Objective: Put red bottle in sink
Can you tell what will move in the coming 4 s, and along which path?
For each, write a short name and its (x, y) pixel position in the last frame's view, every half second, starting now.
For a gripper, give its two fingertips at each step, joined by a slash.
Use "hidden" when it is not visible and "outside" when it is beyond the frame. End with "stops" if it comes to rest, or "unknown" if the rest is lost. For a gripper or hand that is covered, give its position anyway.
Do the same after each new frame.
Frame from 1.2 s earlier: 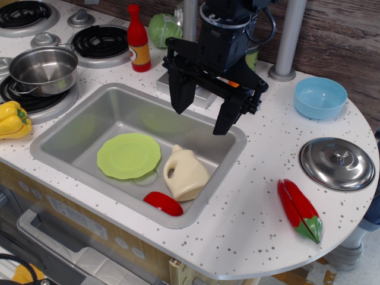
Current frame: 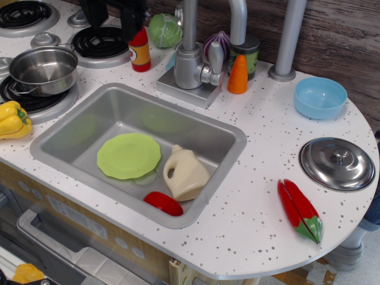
red bottle with orange label: (138, 40) (138, 40) (138, 40) (138, 40) (134, 39) (124, 36) (113, 32) (122, 85) (127, 118)
black robot gripper: (97, 28)/(128, 42) (101, 25)/(130, 36) (107, 22)/(134, 32) (117, 20)/(141, 31) (116, 19)/(139, 28) (108, 16)/(127, 25) (100, 14)/(115, 21) (106, 64)/(124, 70) (110, 94)/(129, 99)

